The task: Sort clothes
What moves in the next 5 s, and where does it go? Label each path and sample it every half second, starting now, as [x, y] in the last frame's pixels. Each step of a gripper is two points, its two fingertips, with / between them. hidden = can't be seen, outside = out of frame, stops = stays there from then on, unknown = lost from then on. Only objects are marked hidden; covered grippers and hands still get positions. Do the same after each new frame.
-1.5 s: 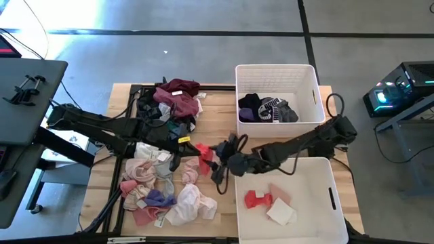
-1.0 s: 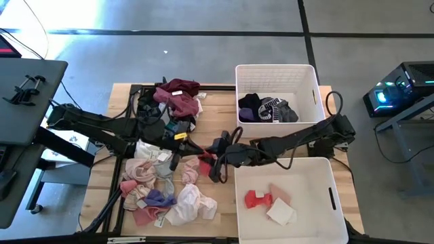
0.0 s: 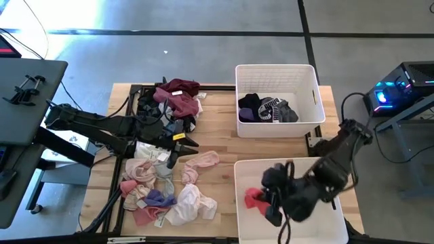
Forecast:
red sock: [258, 202] [259, 210] [260, 219] stops
small light pink garment: [199, 166] [199, 166] [199, 166] [199, 166] [200, 164] [203, 162] [206, 161] [209, 159] [221, 161] [254, 179] [260, 198]
robot's left gripper: [199, 147]/[198, 152] [199, 147]/[198, 153] [196, 149]/[196, 155] [201, 156]/[202, 161] [195, 168]/[195, 168] [196, 162]/[196, 162] [202, 157]/[202, 157] [204, 155]/[204, 155] [200, 150]/[200, 155] [197, 151]/[197, 155] [194, 151]/[194, 156]
robot's right gripper: [255, 195]/[255, 195] [270, 211]/[272, 208] [268, 202]/[274, 196] [241, 169]/[246, 161] [237, 172]/[242, 165] [214, 179]/[217, 171] [200, 163]/[203, 153] [197, 162]/[199, 156] [219, 155]/[219, 155] [256, 183]/[256, 183] [261, 202]/[264, 199]

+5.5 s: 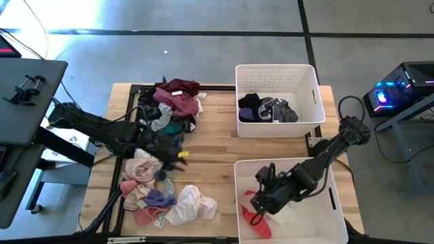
white garment: [191, 206] [191, 206] [192, 202] [202, 179] [213, 164] [211, 161] [221, 164] [238, 170] [255, 176] [262, 191] [266, 199]
robot's left gripper: [186, 167]/[184, 171] [190, 190]/[184, 195] [194, 190]/[189, 195] [197, 170]/[197, 170] [210, 156]/[210, 156] [211, 150]/[211, 151] [211, 144]/[210, 151] [200, 147]/[200, 154] stops
robot's right gripper: [256, 198]/[263, 192] [239, 163]/[246, 156] [234, 160]/[241, 154] [226, 160]/[232, 152] [210, 162]/[213, 150] [201, 160]/[203, 157] [212, 148]/[212, 148] [236, 144]/[236, 144] [254, 171]/[254, 171] [265, 196]/[265, 196] [267, 197]/[267, 197]

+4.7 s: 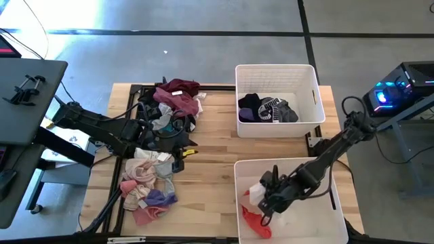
white garment: [264, 197] [267, 200] [270, 203] [272, 206] [268, 205] stops
purple garment: [159, 199] [159, 199] [159, 199] [159, 199] [159, 199] [159, 199] [159, 199] [159, 199] [160, 198] [163, 195] [176, 182]
robot's left gripper: [197, 146]/[197, 151] [197, 146]/[197, 151] [197, 146]/[197, 151] [198, 146]/[198, 151] [198, 146]/[198, 151] [188, 172]/[186, 177] [164, 179]/[162, 184] [156, 196]/[153, 201] [157, 201]/[155, 206] [158, 191]/[158, 191] [175, 166]/[175, 166]
robot's right gripper: [264, 201]/[264, 201] [269, 196]/[269, 195] [268, 195]/[272, 193] [270, 205]/[276, 202] [259, 194]/[264, 191] [231, 163]/[235, 157] [225, 155]/[229, 149] [225, 155]/[229, 149] [226, 156]/[229, 149] [227, 156]/[230, 149] [234, 150]/[237, 141]

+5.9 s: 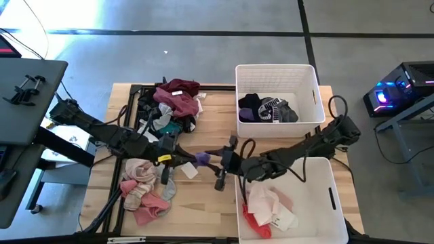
purple garment: [199, 161] [216, 139] [234, 120] [249, 109] [255, 102] [250, 100] stops
dusty rose garment: [149, 207] [149, 207] [149, 207] [149, 207] [149, 207] [149, 207] [152, 204] [162, 198] [172, 192] [181, 179] [192, 165]
cream and pink striped sock: [136, 197] [136, 197] [136, 197] [136, 197] [136, 197] [136, 197] [140, 197] [151, 198] [161, 199] [182, 187] [201, 175]
light grey sock: [167, 187] [167, 187] [167, 187] [167, 187] [167, 187] [167, 187] [168, 187] [168, 186] [169, 185] [180, 183] [192, 181]
robot's left gripper: [197, 160]/[197, 160] [198, 158]/[198, 158] [194, 163]/[193, 167] [180, 169]/[180, 172] [162, 174]/[162, 178] [152, 207]/[148, 211] [158, 208]/[154, 214] [156, 206]/[156, 206] [172, 183]/[172, 183] [187, 163]/[187, 163] [194, 154]/[194, 154]
robot's right gripper: [201, 160]/[204, 152] [200, 159]/[201, 159] [248, 106]/[248, 106] [273, 96]/[275, 95] [269, 104]/[276, 101] [248, 129]/[253, 125] [242, 137]/[248, 133] [237, 137]/[242, 134] [225, 143]/[228, 136] [210, 162]/[212, 155] [192, 163]/[195, 153]

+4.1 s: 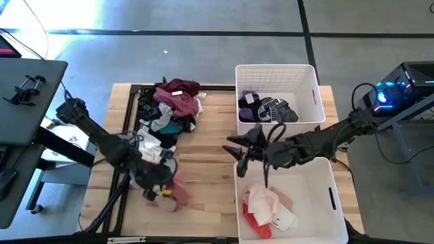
dusty rose garment: [174, 191] [183, 175] [194, 164] [207, 158] [221, 152] [252, 166] [264, 189] [271, 199] [277, 201] [282, 205] [282, 205]
cream and pink striped sock: [163, 199] [187, 184] [201, 175] stops
light grey sock: [169, 185] [183, 183] [192, 181] stops
robot's left gripper: [176, 179]/[176, 179] [188, 159]/[188, 159] [195, 154]/[195, 154] [202, 155]/[202, 156] [193, 141]/[192, 149] [173, 127]/[174, 135] [173, 127]/[174, 135] [173, 127]/[174, 135] [172, 127]/[173, 135] [172, 132]/[172, 140] [171, 135]/[172, 143]
robot's right gripper: [222, 145]/[226, 139] [205, 165]/[207, 158] [191, 161]/[194, 151] [190, 159]/[191, 154] [207, 148]/[207, 148] [257, 160]/[257, 160] [267, 186]/[267, 186] [278, 200]/[278, 200] [288, 205]/[288, 205] [287, 212]/[294, 210] [275, 195]/[282, 193]

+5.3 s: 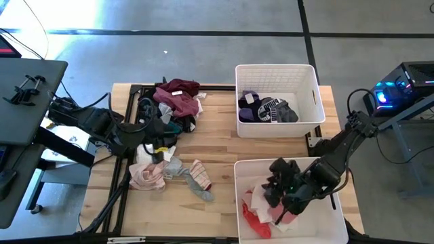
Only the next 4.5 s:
cream and pink striped sock: [200, 175] [200, 175] [200, 175] [200, 175] [201, 175] [202, 172] [201, 161] [201, 158] stops
robot's left gripper: [179, 130]/[180, 137] [198, 151]/[198, 159] [204, 159]/[203, 165] [195, 164]/[193, 171] [193, 169]/[191, 175] [197, 175]/[197, 175] [201, 159]/[201, 159] [203, 148]/[203, 148] [203, 151]/[203, 151] [204, 153]/[204, 153]
robot's right gripper: [263, 185]/[267, 180] [230, 174]/[233, 166] [209, 142]/[213, 136] [202, 149]/[206, 143] [203, 150]/[206, 143] [219, 146]/[223, 139] [224, 152]/[228, 146] [207, 159]/[211, 152] [204, 156]/[210, 146] [201, 156]/[202, 155]

